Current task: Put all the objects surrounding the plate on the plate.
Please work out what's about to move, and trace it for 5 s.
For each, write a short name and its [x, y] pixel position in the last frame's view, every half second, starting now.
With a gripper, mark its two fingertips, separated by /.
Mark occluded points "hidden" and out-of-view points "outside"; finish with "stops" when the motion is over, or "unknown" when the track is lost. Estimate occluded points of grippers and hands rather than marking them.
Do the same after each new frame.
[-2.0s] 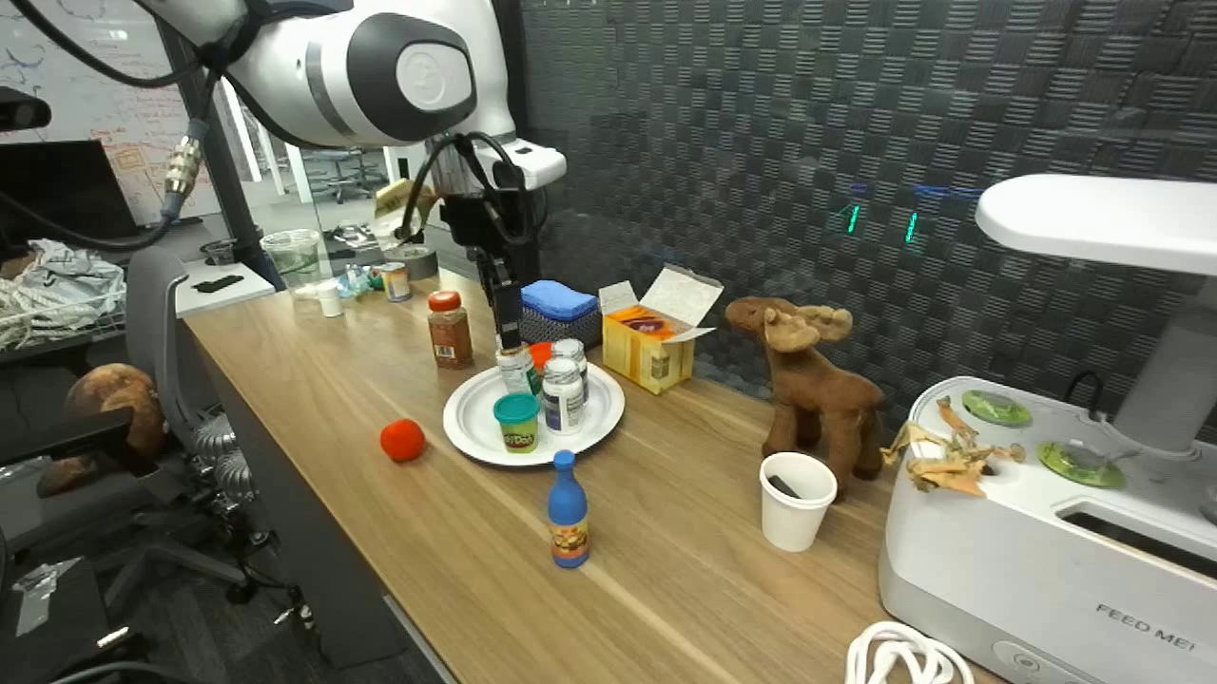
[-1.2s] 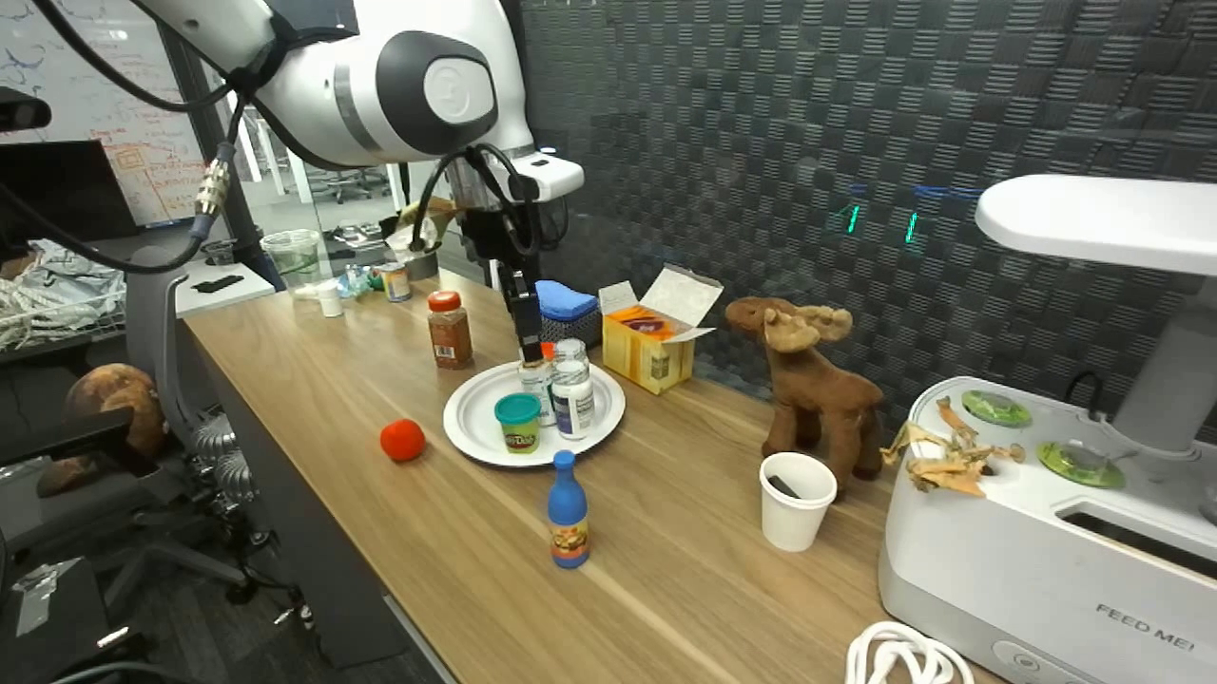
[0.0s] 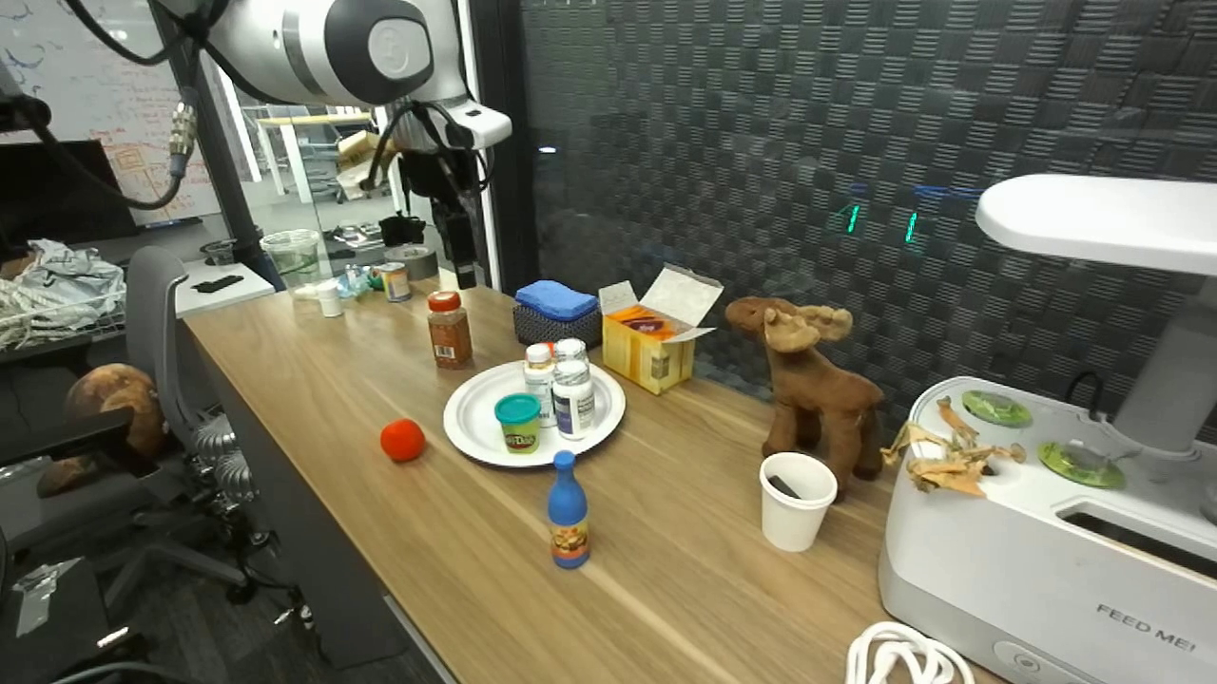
spice jar with red lid: [449, 331] [449, 331] [449, 331] [449, 331] [449, 331] [449, 331] [456, 317] [473, 309] [502, 311] [515, 321] [503, 334]
gripper: [469, 286]/[456, 259] [463, 313]/[449, 288] [472, 308]/[457, 288] [458, 307]/[445, 290] [453, 308]/[441, 291] [446, 310]/[440, 301] [452, 300]/[446, 290] [463, 279]/[458, 269] [501, 293]/[497, 283] [513, 301]/[509, 289] [497, 309]/[493, 298]

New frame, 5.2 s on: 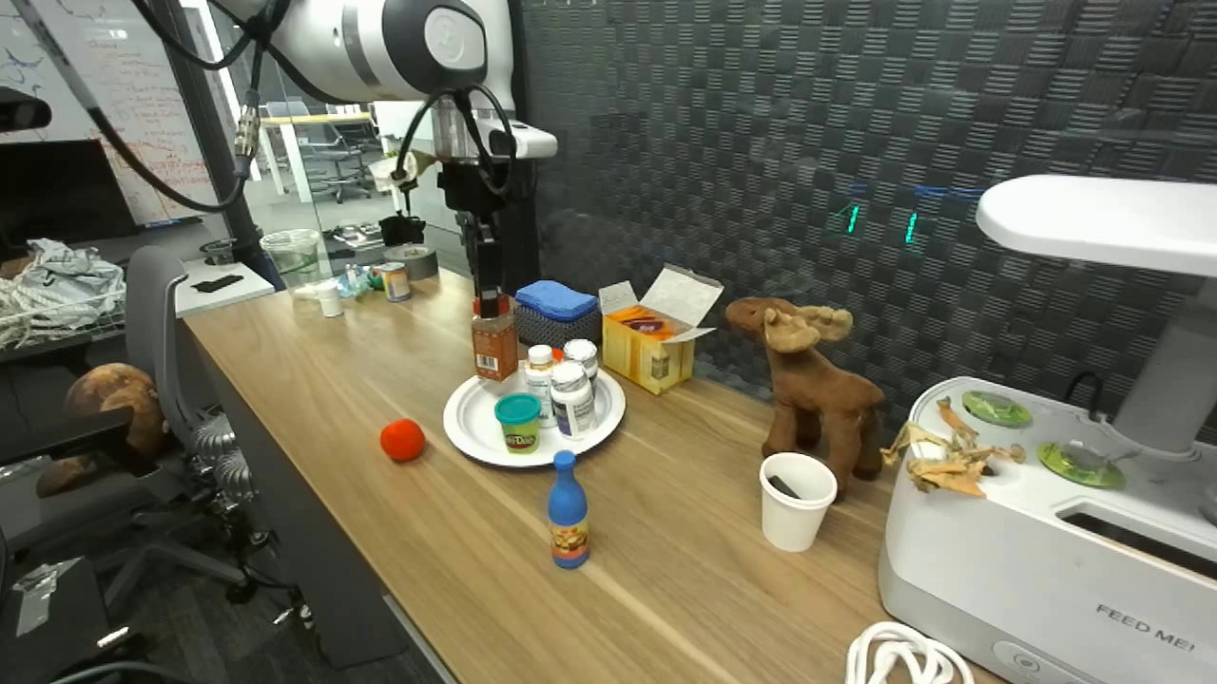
spice jar with red lid: [494, 340] [503, 363] [515, 361] stops
gripper: [491, 316]/[486, 305] [502, 340]/[494, 329] [516, 342]/[508, 330] [523, 339]/[514, 326] [522, 338]/[507, 318] [539, 329]/[525, 304] [582, 392]/[570, 351] [570, 442]/[568, 387] [553, 466]/[561, 402] [564, 486]/[574, 415] [557, 486]/[568, 427]

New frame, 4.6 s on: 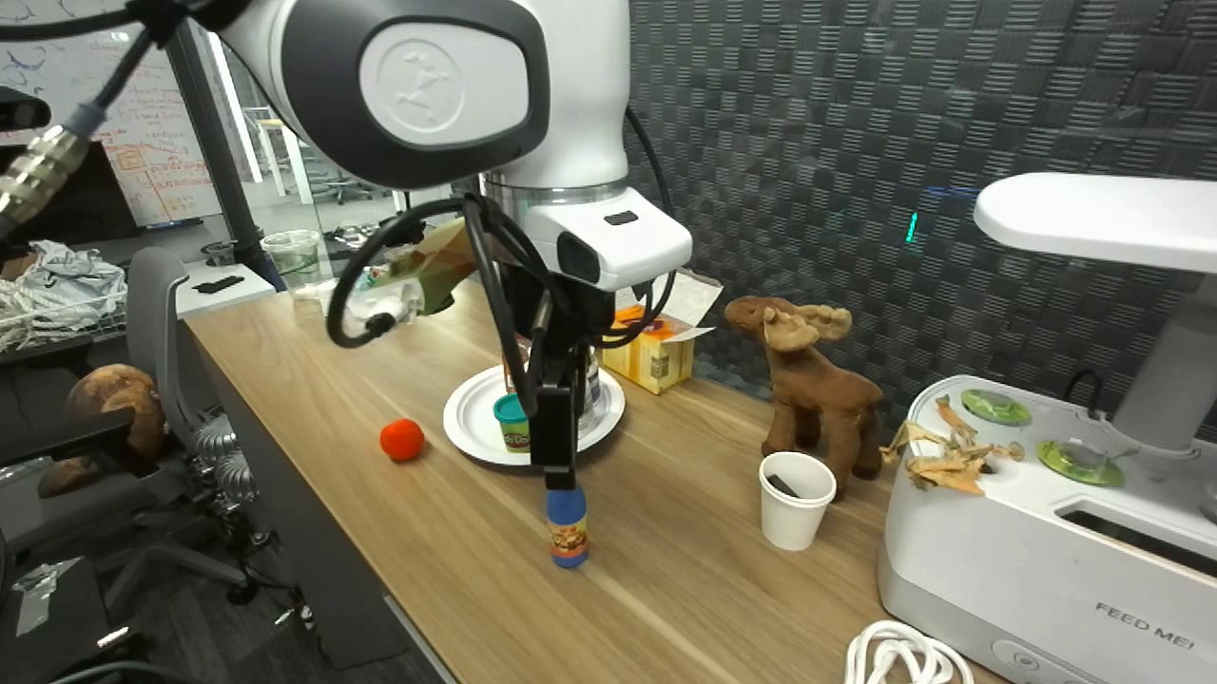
blue toy sauce bottle: [567, 513] [567, 513] [567, 509] [557, 438] [493, 344] [475, 343] [478, 354] [483, 365] [493, 372] stops
gripper: [562, 486]/[573, 415] [558, 484]/[567, 434] [559, 473]/[562, 458] [552, 423]/[554, 409] [479, 304]/[479, 296] [461, 303]/[459, 296] [468, 345]/[464, 339] [475, 340]/[469, 334] [488, 343]/[482, 336] [493, 351]/[482, 339] [504, 346]/[477, 317]

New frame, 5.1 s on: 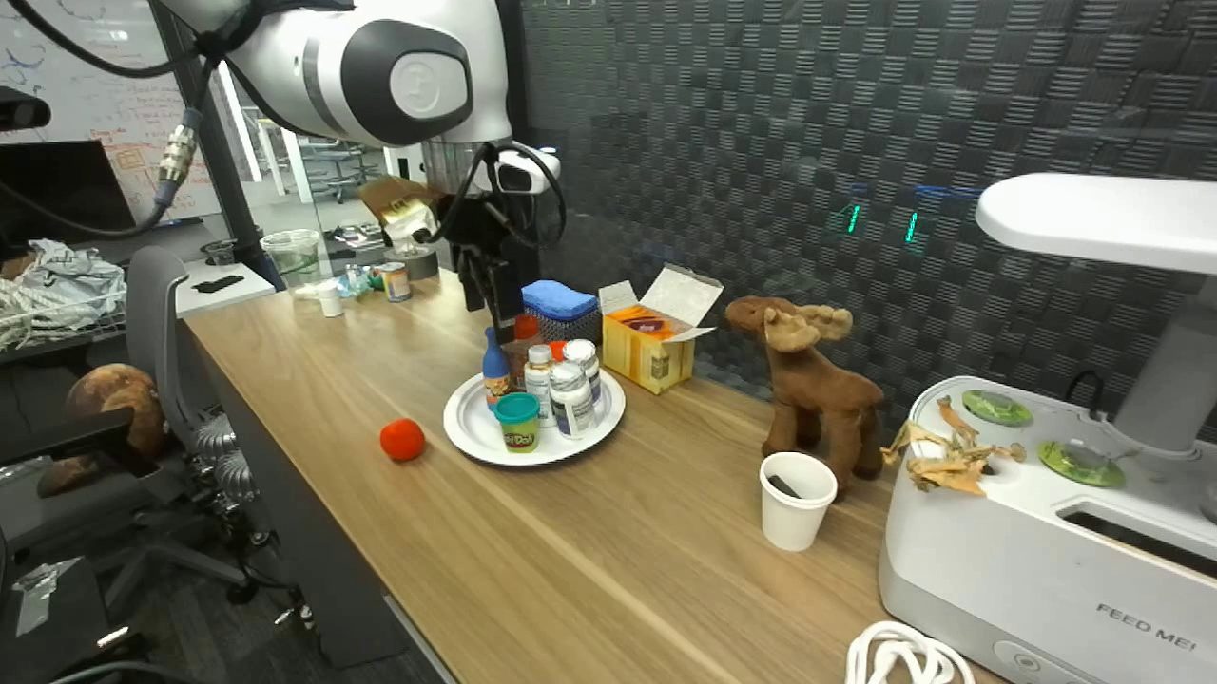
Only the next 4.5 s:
red toy tomato: [401, 441] [401, 441] [401, 441] [401, 441] [402, 441] [407, 426] [429, 407] [460, 401] [479, 410] [483, 418]
gripper: [505, 342]/[477, 312] [477, 343]/[458, 312] [418, 413]/[410, 373] [395, 449]/[394, 401] [392, 470]/[390, 422] [395, 454]/[393, 428] [419, 419]/[415, 393] [456, 422]/[448, 398] [470, 416]/[454, 381] [457, 397]/[435, 355]

